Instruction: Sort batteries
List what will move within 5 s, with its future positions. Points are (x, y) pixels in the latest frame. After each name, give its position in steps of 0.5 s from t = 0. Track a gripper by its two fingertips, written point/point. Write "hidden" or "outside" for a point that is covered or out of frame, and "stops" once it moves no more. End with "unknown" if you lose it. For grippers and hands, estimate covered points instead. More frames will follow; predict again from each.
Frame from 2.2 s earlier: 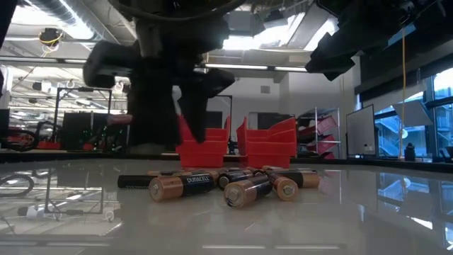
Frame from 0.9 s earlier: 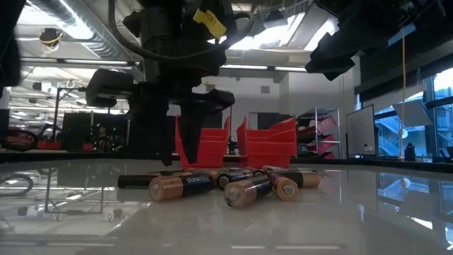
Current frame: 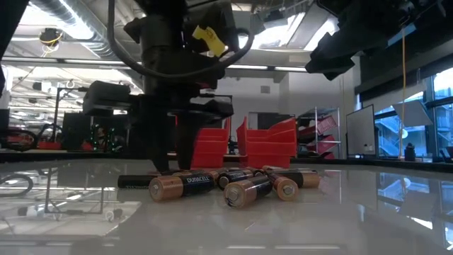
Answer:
small copper and black battery: (172, 174) (179, 154) (223, 96) (260, 93) hidden hidden hidden hidden hidden hidden hidden
small copper and black battery: (164, 174) (146, 175) (140, 175) (137, 175) stops
robot's left gripper: (181, 180)/(165, 182) (166, 159)/(165, 159) (241, 88)/(241, 88) (259, 95)/(259, 95) (259, 99)/(261, 98) (233, 84)/(235, 81) (150, 98)/(152, 91) (142, 96)/(147, 83) (132, 154)/(139, 147) (130, 177)/(136, 174) (124, 188)/(125, 189)

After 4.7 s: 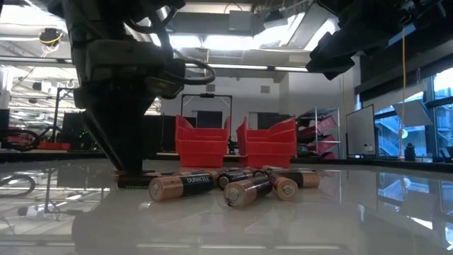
small copper and black battery: (135, 175) (135, 175) (141, 174) (154, 156) (197, 96) (244, 69) hidden hidden hidden hidden hidden
robot's left gripper: (128, 186)/(132, 186) (127, 192)/(128, 192) (137, 195)/(136, 197) (144, 191)/(143, 192) (197, 74)/(197, 74) (244, 72)/(245, 72) (257, 108)/(258, 106) (256, 104)/(261, 100) (204, 95)/(206, 91) (192, 128)/(184, 130) (207, 151)/(197, 154)

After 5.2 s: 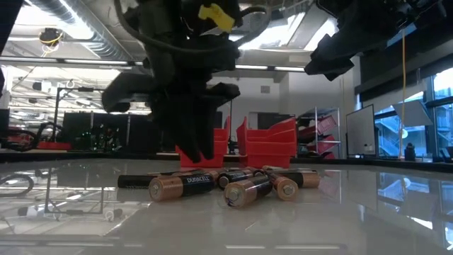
small copper and black battery: (198, 173) (198, 173) (195, 173) (225, 131) (264, 79) (262, 94) hidden hidden hidden hidden hidden
robot's left gripper: (208, 158)/(198, 161) (198, 181)/(187, 184) (182, 185)/(180, 186) (215, 103)/(214, 104) (264, 79)/(264, 79) (261, 98)/(263, 97) (253, 102)/(259, 100) (220, 113)/(219, 111) (194, 105)/(190, 98) (168, 139)/(173, 133) (159, 182)/(164, 182)

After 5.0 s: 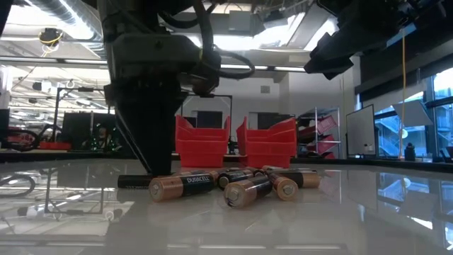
small copper and black battery: (168, 176) (162, 176) (166, 164) (203, 103) (239, 84) (251, 88) (258, 96) hidden hidden hidden hidden
robot's left gripper: (159, 182)/(164, 182) (151, 193)/(151, 195) (166, 173)/(166, 174) (198, 104)/(198, 104) (241, 83)/(241, 83) (254, 86)/(255, 86) (258, 98)/(259, 97) (252, 94)/(256, 91) (191, 84)/(192, 80) (176, 98)/(177, 93) (167, 95)/(165, 90)
robot's right gripper: (319, 56)/(305, 70) (318, 57)/(305, 70) (318, 57)/(305, 70) (318, 57)/(305, 70) (318, 57)/(305, 70) (318, 58)/(305, 71) (318, 60)/(305, 72) (318, 59)/(305, 72) (319, 63)/(306, 77) (269, 114)/(274, 124) (251, 136)/(264, 142)

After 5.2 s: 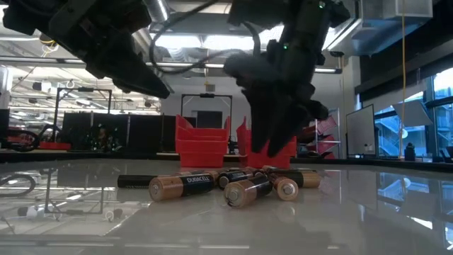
thick copper and black battery: (275, 171) (275, 171) (283, 171) (256, 136) (228, 102) hidden hidden hidden hidden hidden hidden
robot's left gripper: (167, 95)/(164, 90) (167, 96)/(163, 92) (163, 101)/(159, 98) (161, 104)/(158, 101) (161, 104)/(158, 100) (162, 103)/(160, 99) (160, 106)/(159, 103) (161, 106)/(159, 103) (159, 106)/(158, 102) (158, 102)/(153, 96) (162, 61)/(151, 50)
robot's right gripper: (255, 152)/(270, 156) (262, 168)/(279, 169) (280, 187)/(283, 187) (236, 128)/(239, 128) (218, 77)/(220, 78) (203, 93)/(205, 94) (199, 102)/(203, 104) (203, 93)/(206, 95) (238, 49)/(238, 52) (290, 51)/(285, 55) (299, 68)/(293, 74)

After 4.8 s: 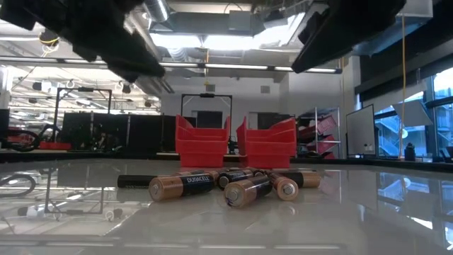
small copper and black battery: (144, 182) (144, 182) (144, 182) (142, 183) (137, 147) (205, 64) (244, 61) (263, 106) hidden hidden hidden
robot's left gripper: (161, 72)/(153, 64) (162, 120)/(149, 118) (150, 168)/(135, 167) (134, 208)/(129, 210) (141, 148)/(138, 148) (211, 67)/(211, 67) (247, 61)/(247, 61) (264, 104)/(265, 104) (262, 112)/(266, 110) (228, 99)/(232, 96) (188, 92)/(188, 86)
robot's right gripper: (299, 65)/(293, 71) (294, 70)/(289, 74) (296, 71)/(290, 75) (296, 71)/(290, 75) (297, 72)/(291, 76) (298, 74)/(292, 78) (297, 89)/(294, 89) (300, 93)/(297, 93) (304, 96)/(301, 96) (308, 98)/(305, 99) (300, 117)/(296, 116)

